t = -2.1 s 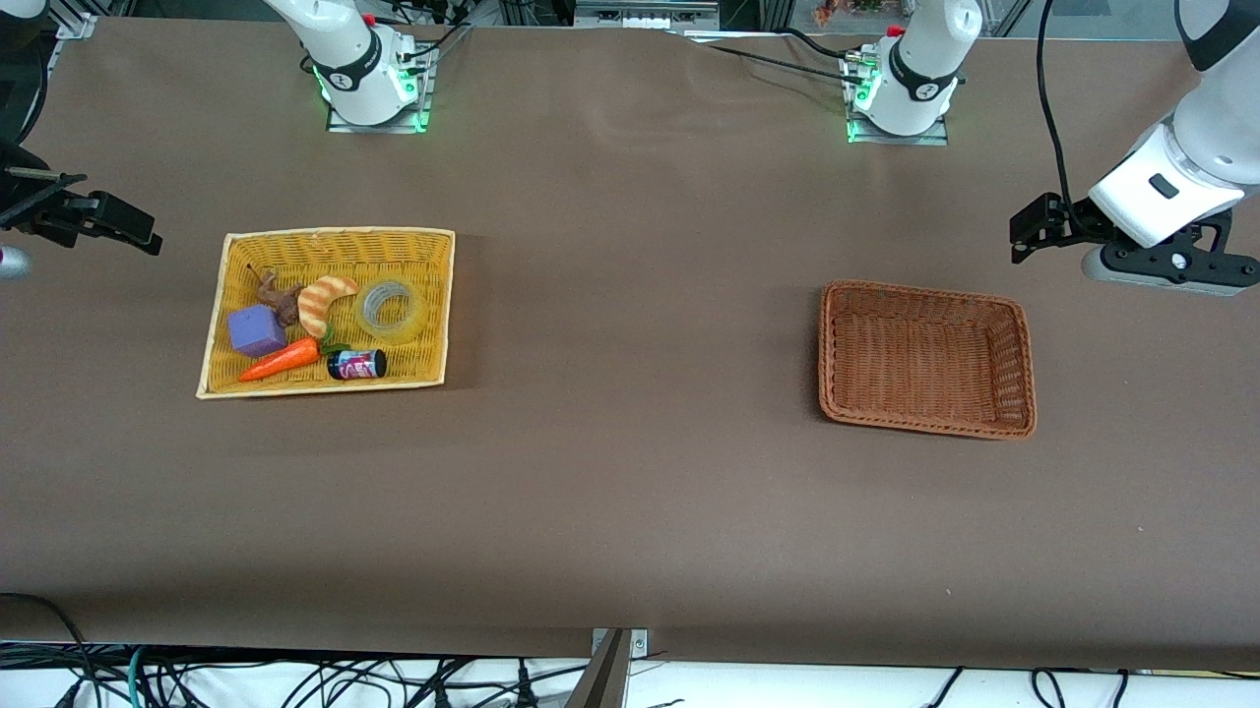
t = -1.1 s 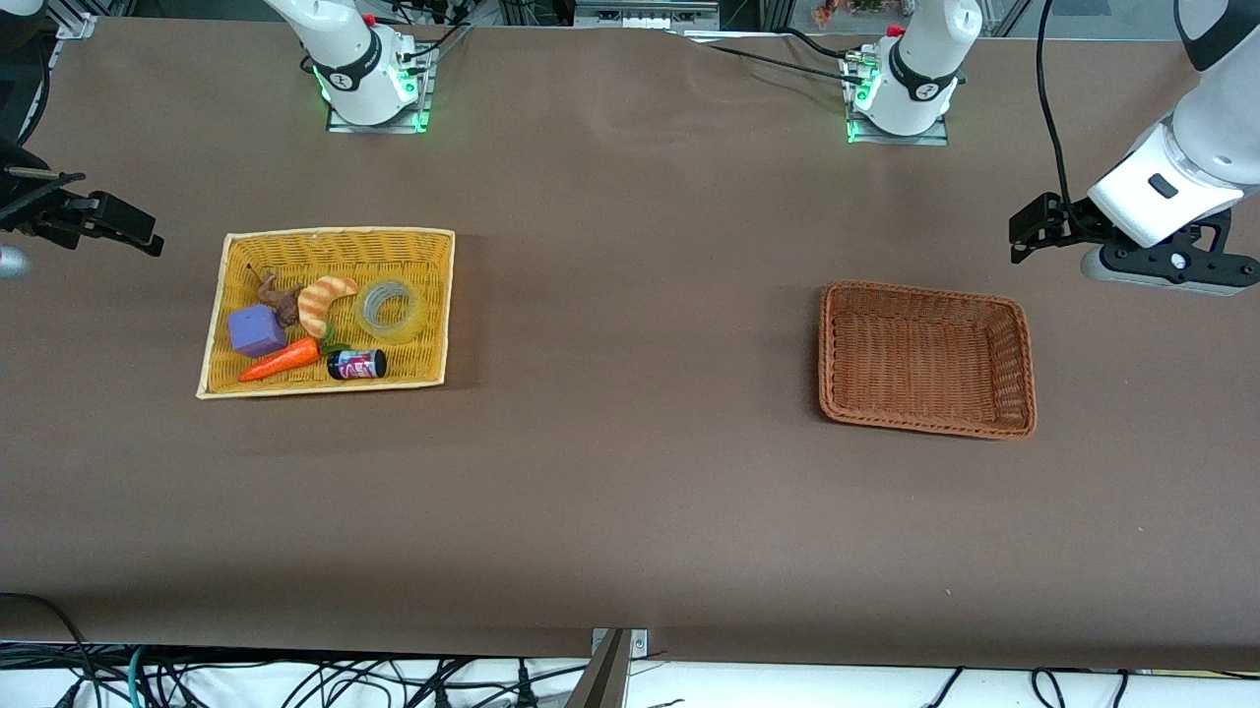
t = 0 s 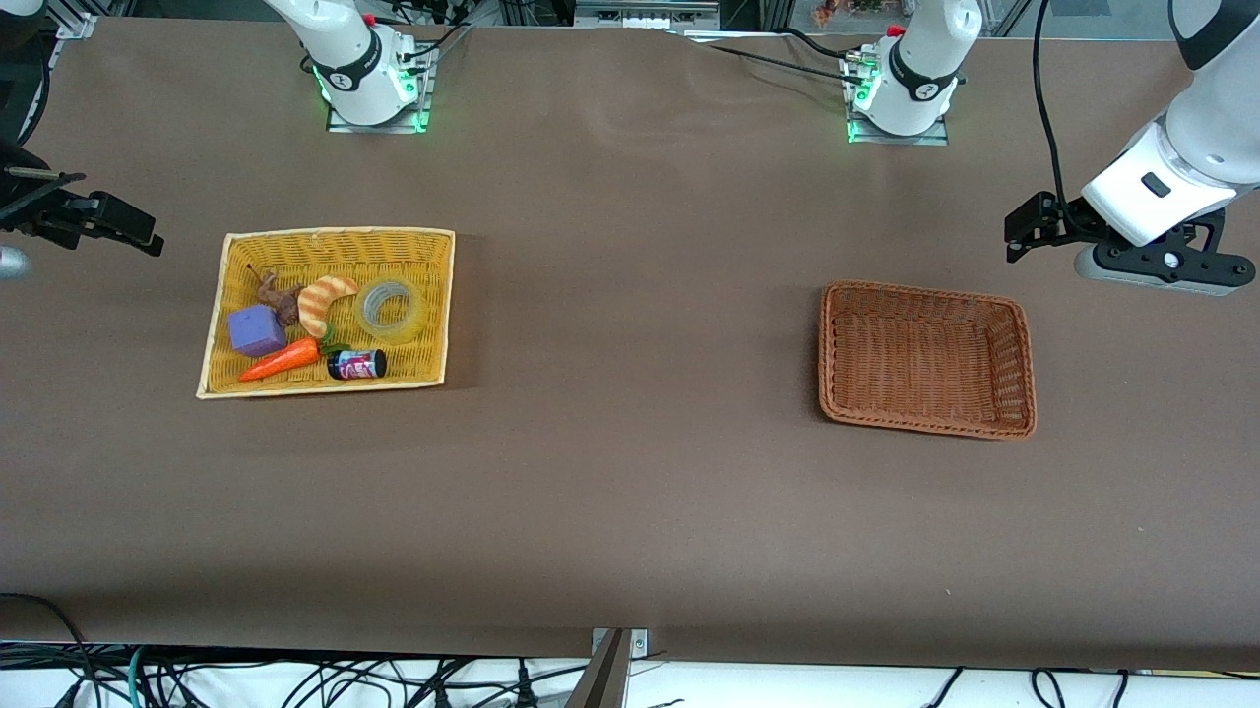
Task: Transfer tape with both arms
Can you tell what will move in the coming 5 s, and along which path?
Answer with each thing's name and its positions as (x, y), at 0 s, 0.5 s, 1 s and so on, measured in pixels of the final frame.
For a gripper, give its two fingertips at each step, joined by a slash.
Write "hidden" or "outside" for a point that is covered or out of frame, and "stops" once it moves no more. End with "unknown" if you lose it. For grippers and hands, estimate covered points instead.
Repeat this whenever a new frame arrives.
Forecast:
yellow tape roll: (390, 309) (390, 309) (390, 309) (390, 309) (390, 309) (390, 309) (390, 309) (391, 309) (386, 309) (434, 300) (558, 305)
robot's right gripper: (79, 242)/(156, 248) (81, 245)/(157, 252) (136, 285)/(206, 286) (261, 302)/(319, 305) (306, 301)/(359, 303) (324, 310)/(374, 312) (333, 307)/(382, 309) (359, 304)/(393, 304) (357, 310)/(369, 310) (361, 296)/(374, 297) (536, 290)/(549, 293)

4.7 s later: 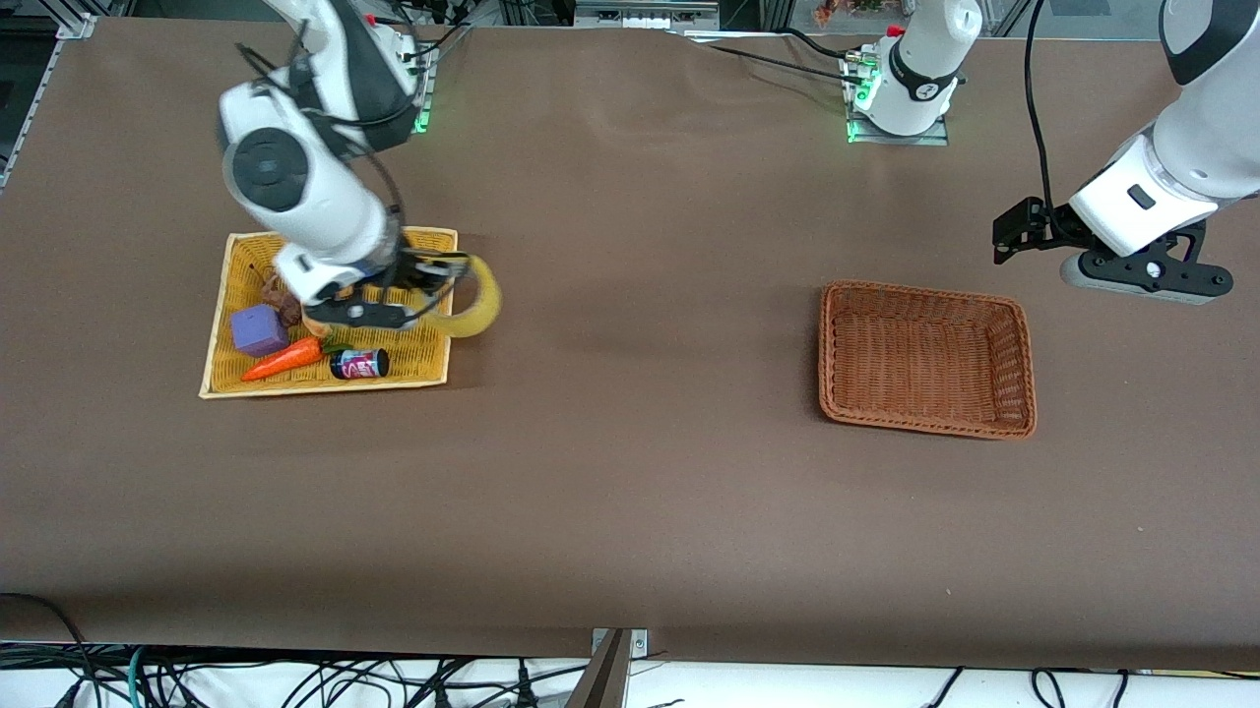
yellow tape roll: (461, 295) (611, 310) (628, 318) (641, 325) (636, 328) (636, 328) (636, 328) (636, 328) (636, 328) (638, 328) (675, 337)
robot's left gripper: (999, 255)/(1077, 268) (995, 259)/(1071, 271) (961, 267)/(1032, 278) (798, 296)/(863, 296) (745, 321)/(805, 319) (695, 309)/(754, 305) (659, 315)/(713, 309) (645, 329)/(696, 324) (635, 327)/(685, 322) (654, 332)/(679, 330) (666, 345)/(678, 344)
robot's right gripper: (418, 289)/(432, 291) (576, 298)/(589, 301) (607, 317)/(618, 320) (604, 317)/(624, 322) (528, 339)/(586, 342) (275, 348)/(346, 346) (58, 327)/(139, 323) outside/(46, 274) (8, 260)/(90, 266) (32, 267)/(112, 270) (41, 269)/(121, 270)

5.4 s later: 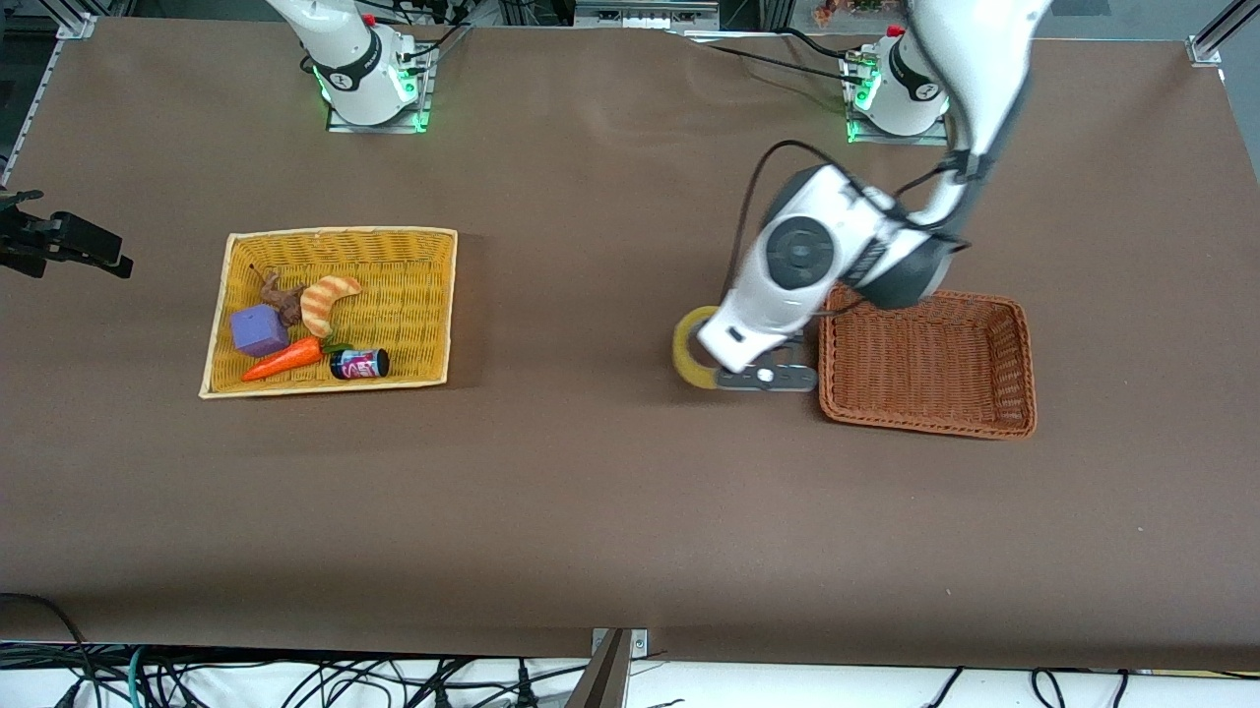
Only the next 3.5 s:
yellow tape roll: (711, 346) (804, 336) (897, 325) (894, 338) (899, 354) stops
robot's left gripper: (735, 347)/(749, 348) (873, 328)/(888, 332) (924, 335)/(937, 340) (909, 348)/(920, 353) (918, 365)/(929, 370) (915, 360)/(956, 378) (954, 330)/(1016, 354) (981, 279)/(1056, 301)

